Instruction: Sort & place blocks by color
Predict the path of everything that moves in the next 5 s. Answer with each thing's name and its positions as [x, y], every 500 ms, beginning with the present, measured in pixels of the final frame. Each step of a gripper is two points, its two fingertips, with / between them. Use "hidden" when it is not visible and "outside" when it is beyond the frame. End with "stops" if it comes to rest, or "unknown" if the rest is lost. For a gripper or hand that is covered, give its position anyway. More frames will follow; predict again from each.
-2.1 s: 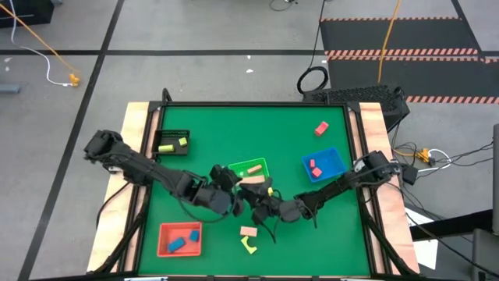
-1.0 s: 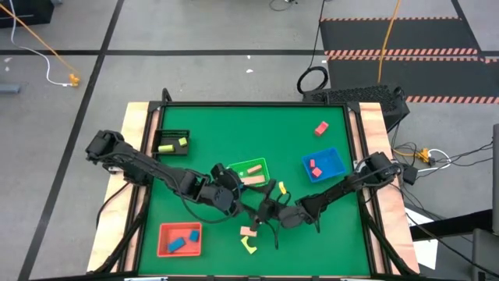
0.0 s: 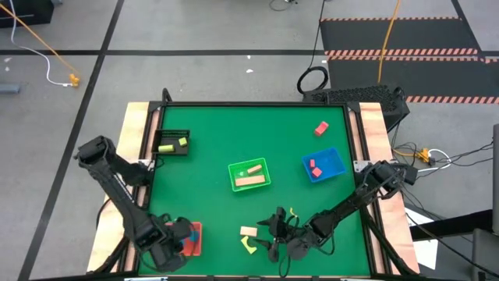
plain wooden rectangular block: [249, 231] [249, 231] [249, 231] [248, 229] [246, 224] [242, 211] [246, 171] [246, 170] [247, 174] stops
robot's left gripper: [181, 244]/[182, 248] [176, 241]/[179, 246] [177, 236]/[183, 249] [179, 235]/[186, 249] [182, 233]/[188, 246] [191, 224]/[198, 237] [203, 209]/[210, 222] [206, 204]/[213, 217] [206, 205]/[213, 217] stops
robot's right gripper: [253, 240]/[256, 225] [252, 237]/[255, 222] [253, 239]/[255, 224] [248, 238]/[250, 223] [247, 233]/[248, 228] [243, 216]/[244, 209] [245, 175]/[249, 170] [246, 172]/[249, 168] [245, 175]/[251, 166] [240, 215]/[243, 201] [249, 246]/[250, 232]

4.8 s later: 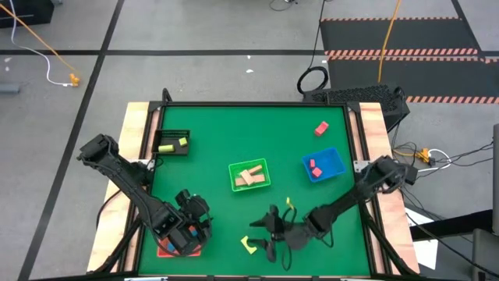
yellow arch block: [248, 245] [247, 245] [244, 247] [244, 246] [243, 248] [241, 239] [238, 230] [236, 224] [235, 224] [232, 219] [215, 184]
robot's left gripper: [207, 205]/[213, 218] [210, 209]/[216, 222] [210, 209]/[216, 222] [210, 209]/[216, 222] [210, 209]/[217, 222] [216, 217]/[222, 230] [227, 218]/[232, 231] [230, 218]/[235, 231] [233, 219]/[236, 228] [231, 218]/[233, 225] [215, 181]/[219, 187]
robot's right gripper: [247, 239]/[249, 225] [247, 252]/[248, 238] [245, 256]/[246, 242] [244, 252]/[245, 240] [244, 253]/[244, 247] [239, 235]/[239, 228] [238, 225]/[239, 218] [237, 224]/[238, 218] [238, 224]/[238, 218] [241, 241]/[243, 220] [266, 216]/[271, 196]

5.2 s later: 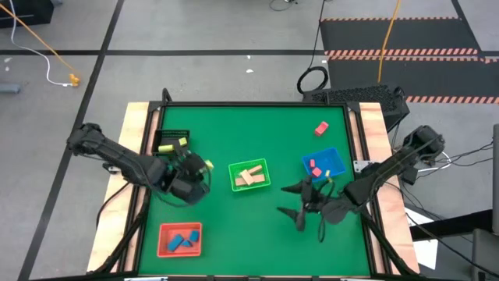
yellow arch block: [206, 165] hidden [174, 144] hidden hidden hidden hidden hidden hidden hidden hidden
robot's left gripper: [203, 166]/[207, 172] [170, 141]/[176, 145] [168, 146]/[174, 149] [170, 142]/[176, 143] [186, 136]/[189, 136] [199, 123]/[202, 124] stops
robot's right gripper: [277, 207]/[281, 189] [288, 196]/[289, 181] [284, 181]/[288, 167] [283, 173]/[288, 160] [282, 147]/[292, 135] [304, 129]/[317, 123] [312, 133]/[325, 128] [310, 134]/[320, 130] [309, 131]/[313, 129] [307, 128]/[308, 128] [301, 124]/[310, 119]

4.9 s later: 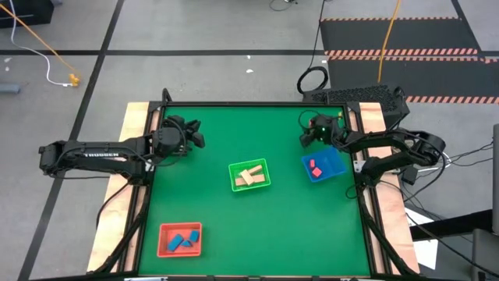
red arch block: [313, 125] [313, 124] [311, 121] [301, 124] [296, 125] [296, 124] [298, 122] [300, 120] [296, 130] [304, 147] [312, 161]
robot's right gripper: [301, 126]/[309, 121] [306, 125]/[313, 121] [307, 122]/[307, 121] [299, 120]/[300, 120] [289, 123]/[296, 118] [286, 126]/[294, 120] [287, 124]/[296, 120] [293, 123]/[296, 122] [286, 122]/[289, 120] [305, 154]/[307, 151] [314, 167]/[315, 164]

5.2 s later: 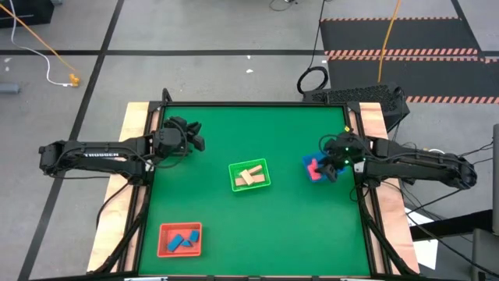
robot's left gripper: [199, 123]/[202, 124] [199, 124]/[202, 125] [199, 133]/[201, 135] [210, 145]/[211, 148] [207, 152]/[208, 155] stops
robot's right gripper: [314, 168]/[316, 162] [313, 173]/[316, 163] [301, 162]/[303, 150] stops

